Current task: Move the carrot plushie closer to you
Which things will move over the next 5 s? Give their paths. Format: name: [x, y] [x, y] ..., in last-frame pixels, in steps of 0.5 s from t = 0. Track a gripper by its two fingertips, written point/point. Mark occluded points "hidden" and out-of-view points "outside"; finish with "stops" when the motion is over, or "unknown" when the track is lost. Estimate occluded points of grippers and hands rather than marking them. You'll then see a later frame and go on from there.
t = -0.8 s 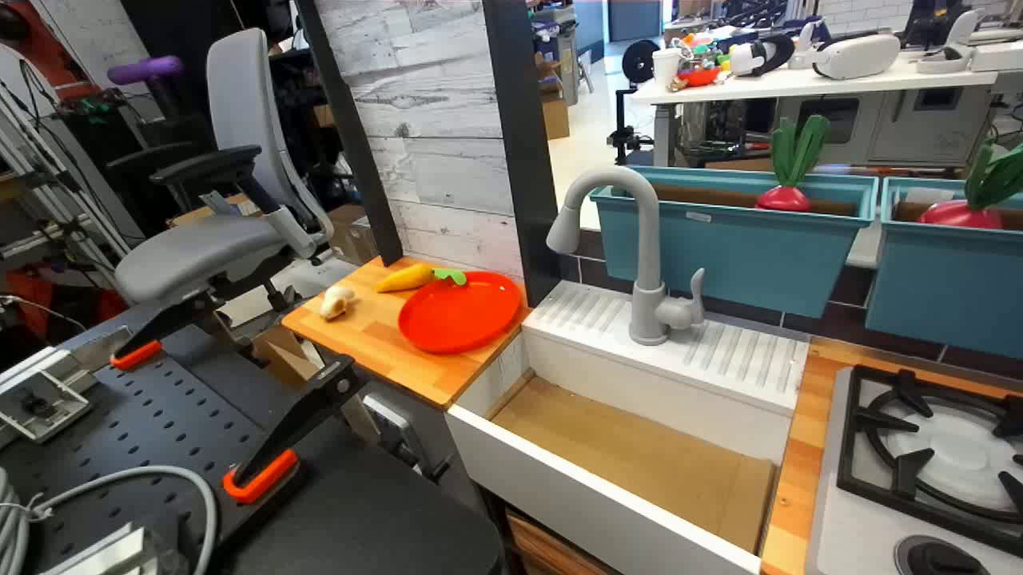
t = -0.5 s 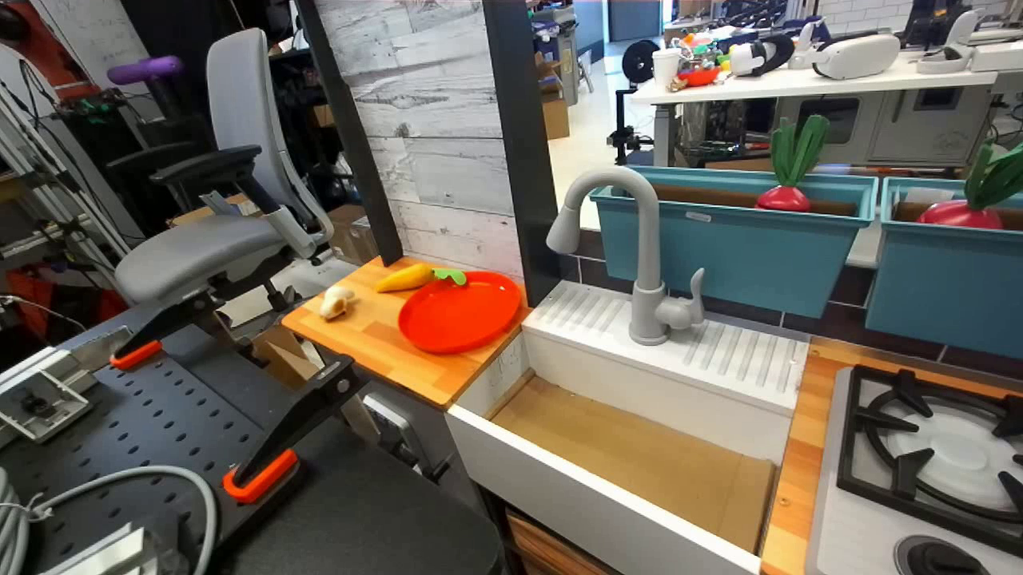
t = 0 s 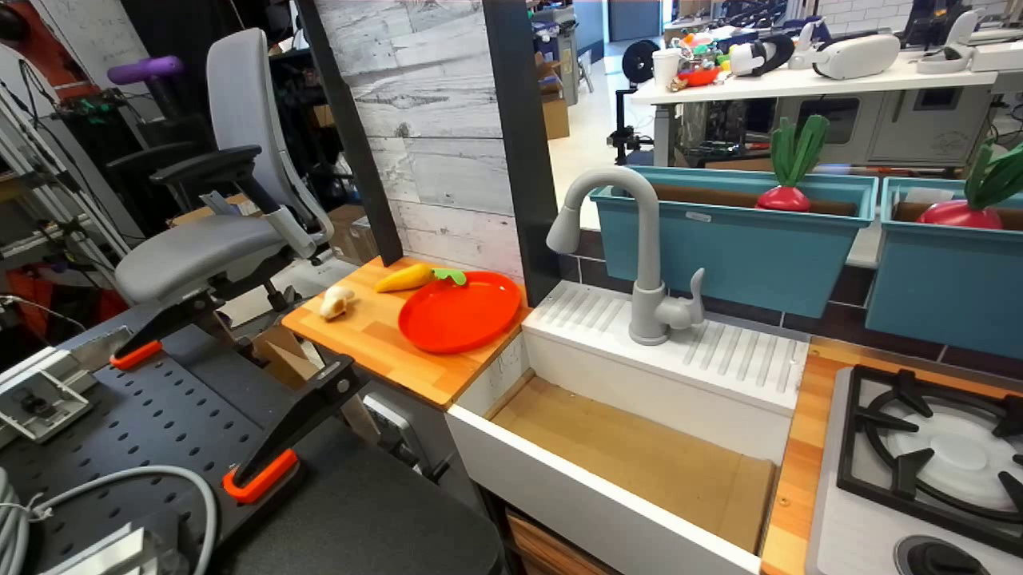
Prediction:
gripper: outside outside outside [295, 146]/[260, 137] [322, 216]/[292, 192] [368, 259]/[343, 228] [388, 289]/[368, 258] [397, 290]/[381, 258] [408, 285]/[395, 258] [422, 283]/[417, 274] [421, 275]/[419, 273]

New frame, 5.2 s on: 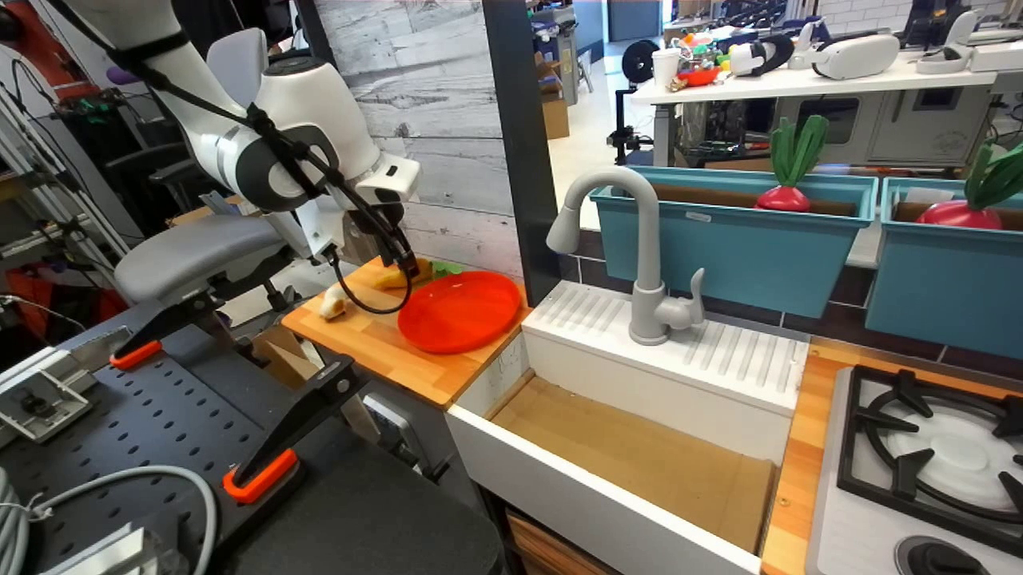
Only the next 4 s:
orange carrot plushie with green leaves: [416, 273] [386, 264] [380, 279] [376, 296] [373, 311] [375, 316] [376, 321] [381, 324] [387, 324]
gripper: [413, 275]/[411, 273] [384, 267]/[382, 265] [372, 267]/[370, 264] [370, 297]/[368, 293] [365, 312]/[364, 308] [361, 325]/[359, 321] [369, 328]/[368, 325] [378, 329]/[375, 321] [385, 328]/[373, 299]

